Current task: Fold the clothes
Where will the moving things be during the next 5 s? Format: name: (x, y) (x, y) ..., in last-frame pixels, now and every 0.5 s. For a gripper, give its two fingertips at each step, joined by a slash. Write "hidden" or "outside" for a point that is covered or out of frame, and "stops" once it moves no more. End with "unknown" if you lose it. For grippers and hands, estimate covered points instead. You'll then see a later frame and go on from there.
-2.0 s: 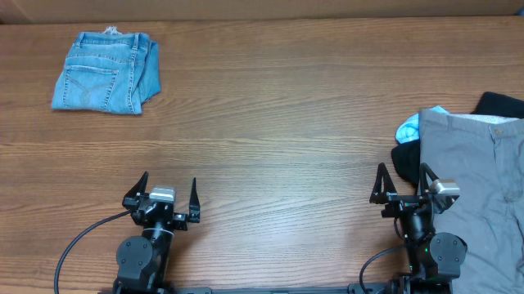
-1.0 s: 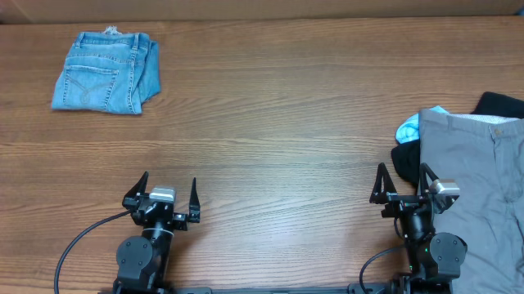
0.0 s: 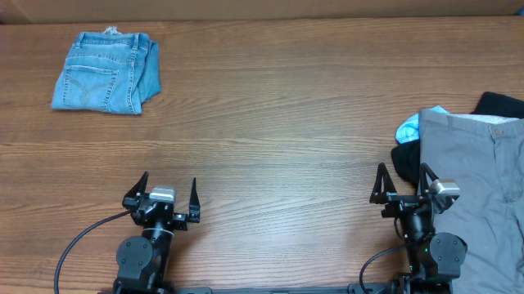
robot's left gripper: (149, 173)/(193, 179) (149, 173)/(193, 179) (149, 173)/(193, 179) (149, 173)/(193, 179) (150, 168)/(196, 176) (141, 164)/(191, 174) (135, 130)/(188, 141) (160, 133)/(205, 142) (163, 138)/(207, 148) (166, 139)/(209, 148) (168, 142)/(211, 150)
robot's right gripper: (379, 166)/(419, 165) (379, 166)/(420, 165) (379, 166)/(419, 165) (379, 166)/(419, 165) (369, 171)/(407, 168) (379, 174)/(419, 173) (376, 142)/(414, 153) (376, 115)/(412, 134) (408, 100)/(433, 115) (418, 119)/(441, 135) (417, 117)/(437, 128)

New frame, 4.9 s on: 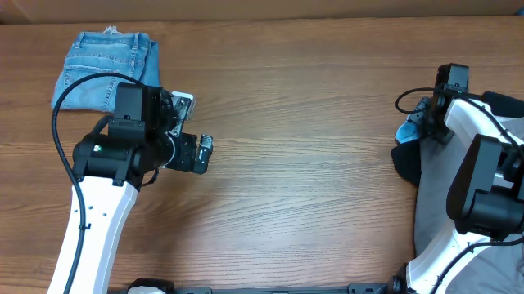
grey shorts: (488, 207) (488, 206) (488, 206) (488, 206) (485, 197) (442, 185) (388, 173) (344, 163) stops
robot's left gripper: (168, 142)/(210, 150) (168, 142)/(211, 150) (168, 141)/(211, 150) (170, 142)/(212, 150) (169, 144)/(211, 152) (147, 130)/(195, 138) (88, 94)/(153, 100) (109, 83)/(171, 92) (180, 79)/(223, 86) (201, 113)/(240, 118) (199, 126)/(233, 131)
robot's right gripper: (416, 120)/(436, 132) (418, 105)/(444, 119) (412, 107)/(434, 117) (421, 116)/(429, 120) (438, 104)/(438, 104) (427, 36)/(427, 36) (215, 97)/(250, 85) (291, 58)/(335, 62) (367, 64)/(416, 74) (364, 75)/(417, 86) (408, 75)/(460, 102)

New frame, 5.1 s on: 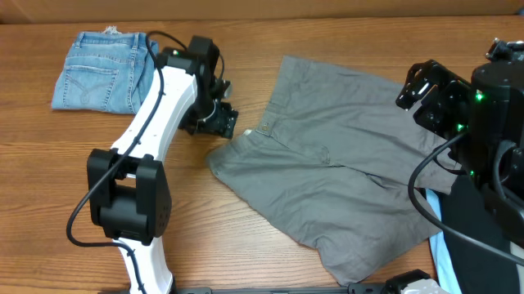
grey shorts: (344, 163) (344, 163) (296, 164) (250, 165) (250, 165) (250, 165) (253, 163) (256, 162) stops
robot's left gripper: (201, 132)/(230, 136) (204, 166)/(214, 167) (133, 186)/(133, 186) (115, 163)/(139, 151) (142, 112)/(169, 108) (173, 126)/(199, 124) (176, 133)/(201, 131) (176, 133)/(202, 131) (175, 130)/(202, 128) (163, 99)/(191, 97) (140, 108)/(175, 107)
robot's right gripper: (411, 75)/(462, 102) (405, 75)/(456, 102) (408, 72)/(459, 100) (402, 71)/(450, 99) (380, 77)/(407, 97) (357, 106)/(372, 117) (355, 109)/(359, 112) (379, 76)/(385, 80) (397, 87)/(407, 95) (417, 82)/(432, 92) (394, 114)/(416, 128)

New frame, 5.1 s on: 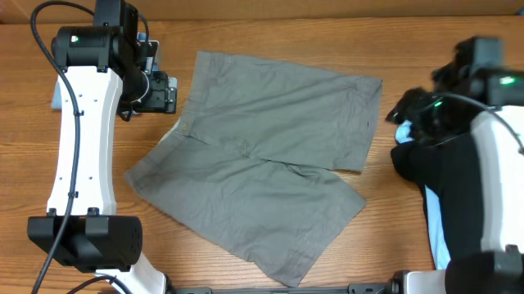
grey shorts: (259, 160) (259, 160) (259, 160) (263, 161) (265, 161) (266, 161) (271, 160) (269, 159) (262, 156) (255, 154) (247, 151)
robot's left gripper: (137, 108)/(174, 107) (139, 114)/(177, 112) (140, 114)/(178, 113) (137, 112)/(180, 111) (137, 114)/(180, 112) (137, 113)/(180, 112) (137, 110)/(181, 108) (164, 91)/(182, 90) (207, 108)/(207, 108) (192, 110)/(192, 110) (172, 109)/(172, 109)
robot's right gripper: (384, 123)/(405, 137) (351, 161)/(365, 176) (358, 169)/(360, 171) (378, 164)/(387, 173) (370, 180)/(382, 190) (362, 201)/(366, 205) (378, 170)/(388, 178) (390, 126)/(402, 135) (386, 117)/(399, 128) (382, 124)/(398, 136) (343, 169)/(360, 179)

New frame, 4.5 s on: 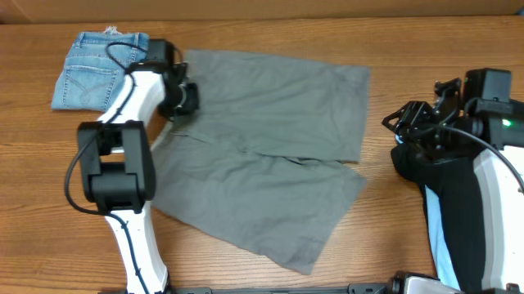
grey shorts: (255, 154) (247, 151) (241, 149) (251, 148) (267, 148) stops
robot's left gripper: (192, 110)/(192, 110) (172, 109)/(172, 109) (163, 96)/(164, 96) (159, 99)/(162, 98) (131, 97)/(148, 93) (132, 159)/(144, 153) (145, 208)/(152, 202) (151, 215)/(159, 208) (154, 210)/(154, 210) stops
robot's right gripper: (382, 124)/(398, 136) (343, 169)/(360, 179) (335, 164)/(347, 171) (372, 152)/(378, 156) (385, 126)/(403, 138) (385, 154)/(406, 170) (384, 152)/(407, 169) (383, 152)/(406, 170) (381, 165)/(406, 185) (356, 222)/(371, 236) (336, 247)/(346, 257)

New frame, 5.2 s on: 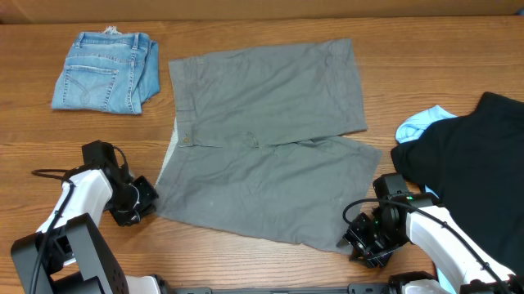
grey shorts: (267, 148) (267, 148) (266, 143) (265, 138) (264, 131) (255, 120) (259, 114) (261, 107) (263, 101) stops
robot's left gripper: (153, 210)/(154, 210) (153, 211)/(154, 209) (153, 210)/(154, 210) (152, 215)/(152, 215) (143, 205)/(143, 205) (122, 182)/(122, 182) (132, 137)/(133, 137) (148, 109)/(148, 109) (150, 92)/(151, 91) (146, 91)/(158, 82) (145, 114)/(163, 102)
robot's right gripper: (338, 248)/(350, 260) (342, 253)/(350, 261) (344, 254)/(345, 255) (362, 228)/(362, 229) (372, 198)/(372, 198) (371, 152)/(371, 152) (362, 97)/(362, 97) (364, 61)/(364, 61) (355, 59)/(356, 60) (363, 48)/(366, 54) (357, 102)/(371, 117)

